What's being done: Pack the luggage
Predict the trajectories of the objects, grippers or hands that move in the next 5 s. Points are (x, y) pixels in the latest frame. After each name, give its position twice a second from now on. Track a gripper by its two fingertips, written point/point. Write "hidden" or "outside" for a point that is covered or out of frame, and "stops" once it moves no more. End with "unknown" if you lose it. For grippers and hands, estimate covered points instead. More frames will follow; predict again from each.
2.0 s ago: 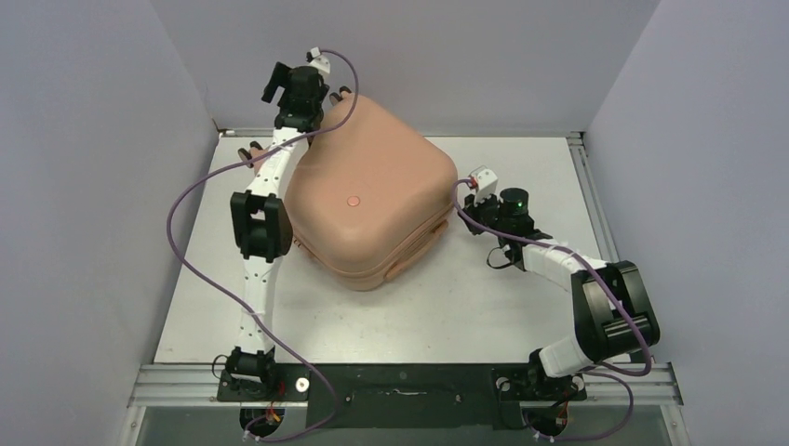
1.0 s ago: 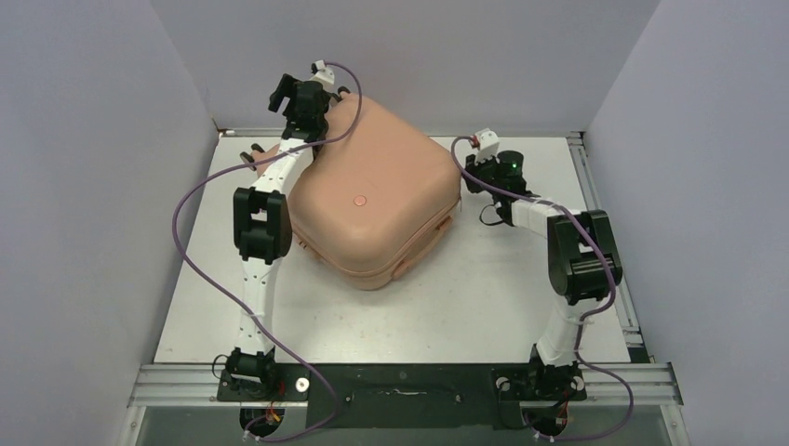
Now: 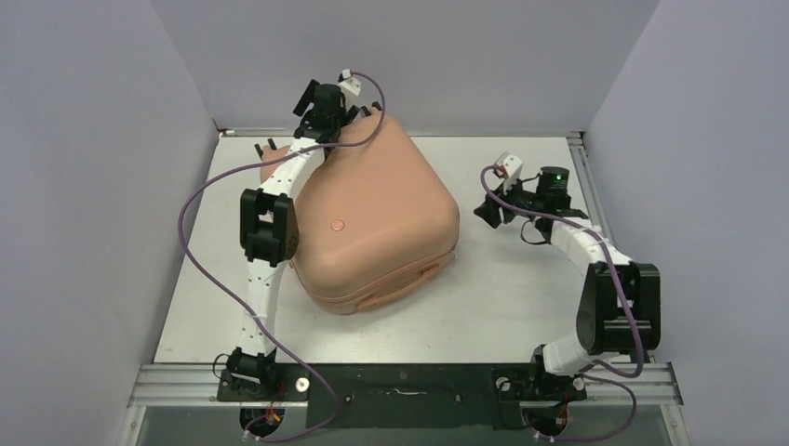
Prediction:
robot's left gripper: (306, 109)/(332, 124) (301, 113)/(329, 126) (301, 114)/(328, 127) (300, 114)/(328, 127) (297, 118)/(324, 131) (282, 124)/(313, 137) (352, 132)/(378, 166) (440, 244)/(442, 286) (379, 94)/(413, 117) (416, 101)/(439, 123) (438, 108)/(452, 135)
robot's right gripper: (475, 210)/(485, 198) (459, 266)/(464, 249) (450, 262)/(450, 261) (459, 261)/(459, 260) (473, 236)/(473, 235) (475, 231)/(476, 231) stops

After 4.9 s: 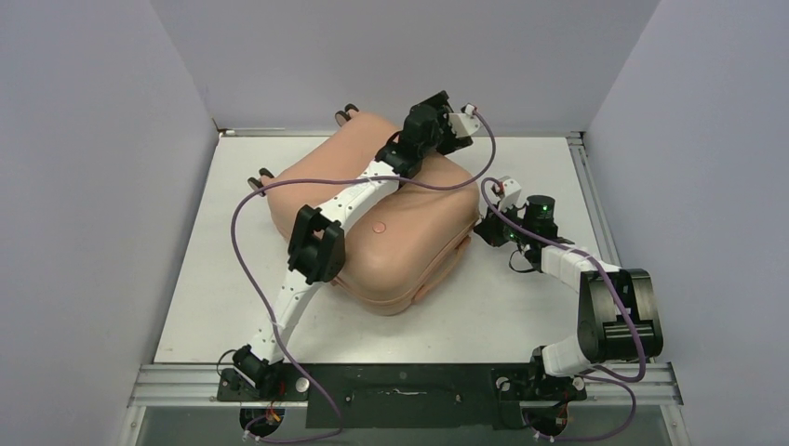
pink hard-shell suitcase: (375, 212) (372, 218) (367, 225) (367, 229) (366, 230) (365, 239) (365, 239) (365, 239) (365, 239) (369, 230) (369, 222)
robot's left gripper: (437, 106)/(452, 133) (443, 114)/(453, 140) (439, 120)/(446, 142) (438, 123)/(445, 144) (437, 127)/(443, 147) (424, 127)/(438, 156) (284, 113)/(317, 136) (216, 194)/(253, 216) (208, 230)/(242, 256) (203, 202)/(236, 223) (233, 132)/(266, 147)
robot's right gripper: (478, 226)/(478, 226) (480, 224)/(480, 224) (475, 205)/(476, 205) (475, 194)/(476, 192) (470, 185)/(471, 183) (473, 185)/(478, 175) (496, 174)/(513, 159) (478, 177)/(495, 162) (470, 184)/(487, 169) (465, 200)/(477, 183) (466, 223)/(475, 204)

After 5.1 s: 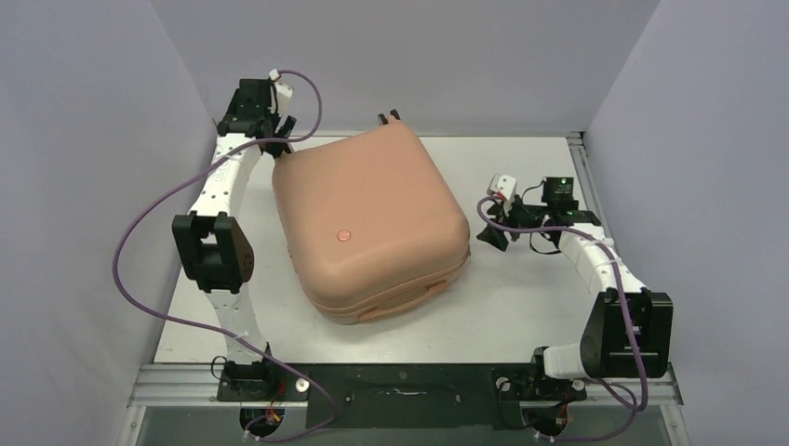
pink hard-shell suitcase: (369, 221) (369, 221) (369, 221) (369, 221) (369, 221) (369, 221) (369, 221) (369, 221) (368, 221) (361, 224) (353, 227)
robot's left gripper: (236, 131)/(269, 147) (351, 112)/(377, 141) (383, 130)/(406, 159) (387, 132)/(410, 161) (386, 133)/(409, 162) (396, 136)/(418, 166) (403, 140)/(425, 170) (403, 154)/(422, 188) (404, 236)/(406, 276) (338, 198)/(358, 234) (310, 188)/(335, 219)
robot's right gripper: (478, 233)/(487, 213) (478, 276)/(475, 258) (473, 264)/(471, 250) (482, 269)/(484, 248) (502, 245)/(520, 222) (471, 262)/(478, 239) (469, 253)/(471, 246) (481, 273)/(479, 256) (494, 243)/(508, 224) (453, 214)/(470, 195) (437, 221)/(453, 200)

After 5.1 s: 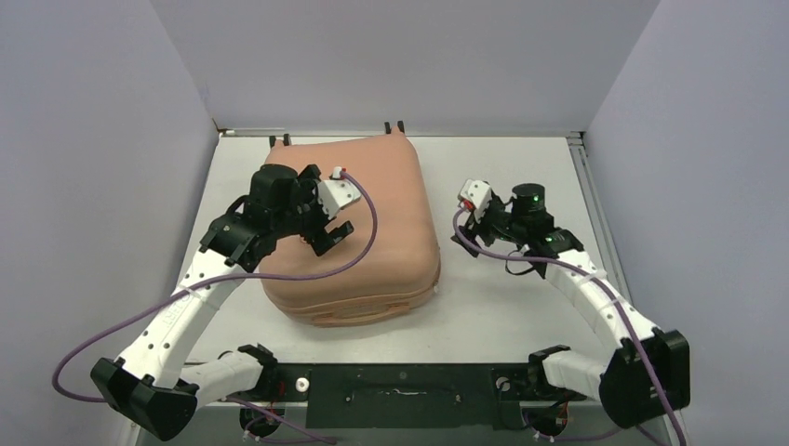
pink hard-shell suitcase: (350, 228) (350, 228) (349, 228) (351, 224) (351, 224) (350, 224) (338, 210) stops
robot's left gripper: (321, 197)/(342, 231) (316, 178)/(341, 208) (304, 165)/(333, 189) (302, 165)/(333, 189) (300, 166)/(331, 187) (285, 160)/(320, 178) (282, 159)/(317, 176) (285, 159)/(319, 176) (285, 159)/(319, 176) (298, 160)/(330, 179) (307, 161)/(338, 182)
robot's right gripper: (452, 235)/(466, 210) (444, 295)/(449, 270) (433, 287)/(441, 270) (455, 260)/(468, 245) (450, 288)/(455, 270) (437, 277)/(446, 259) (425, 253)/(436, 236) (432, 238)/(445, 221) (430, 255)/(441, 236) (430, 251)/(437, 236) (432, 242)/(432, 240)

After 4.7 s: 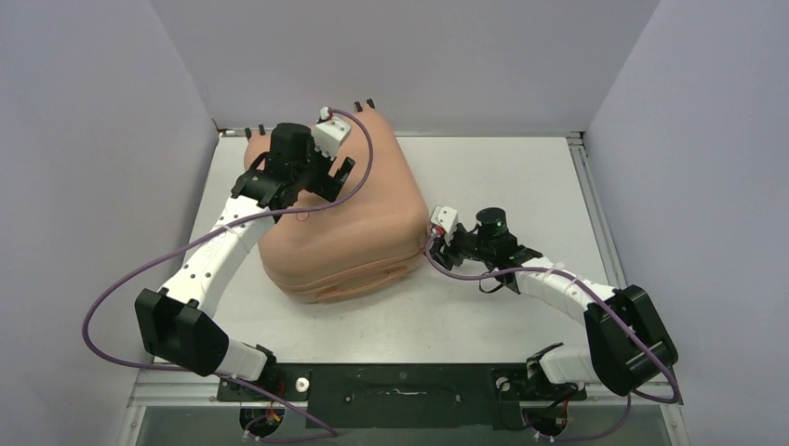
robot's left gripper: (305, 161)/(337, 181) (308, 161)/(339, 183) (320, 164)/(349, 188) (379, 116)/(408, 140) (415, 141)/(424, 156) (421, 149)/(425, 162) (418, 125)/(423, 135) (422, 130)/(422, 130) (417, 118)/(421, 128) (422, 123)/(424, 127) (425, 139)/(425, 139)
robot's right gripper: (427, 250)/(432, 238) (432, 241)/(432, 241) (441, 228)/(442, 228) (441, 229)/(442, 229) (442, 229)/(442, 229) (448, 219)/(449, 219) stops

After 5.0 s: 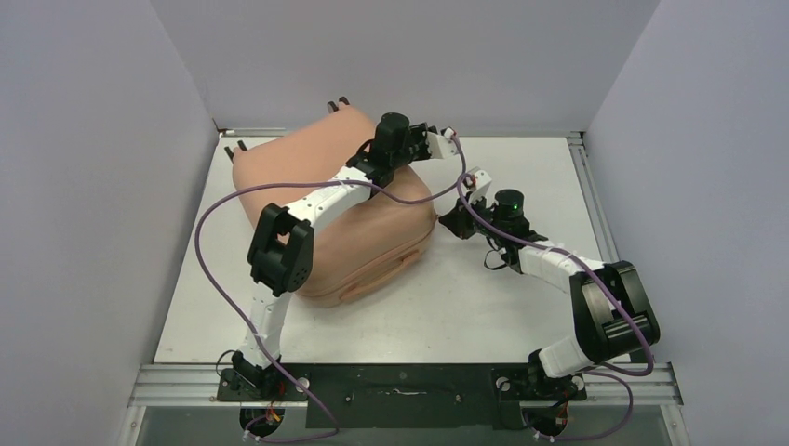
pink hard-shell suitcase: (335, 206) (328, 211) (316, 212) (316, 212) (316, 212) (341, 221) (386, 238) (391, 241) (394, 243) (394, 243) (397, 228)
robot's left gripper: (425, 139)/(425, 139) (425, 149)/(425, 149) (405, 138)/(416, 158) (293, 101)/(326, 114) (227, 105)/(260, 117) (262, 111)/(287, 130) (380, 91)/(401, 117) (344, 88)/(372, 112) (214, 158)/(255, 178) (250, 217)/(283, 236) (260, 180)/(293, 194)
robot's right gripper: (444, 215)/(444, 215) (432, 201)/(433, 201) (417, 195)/(417, 194) (440, 172)/(463, 159) (454, 167)/(481, 152) (462, 177)/(491, 160) (497, 173)/(529, 160) (510, 177)/(544, 162) (499, 208)/(519, 169) (489, 275)/(486, 235) (474, 270)/(481, 234)

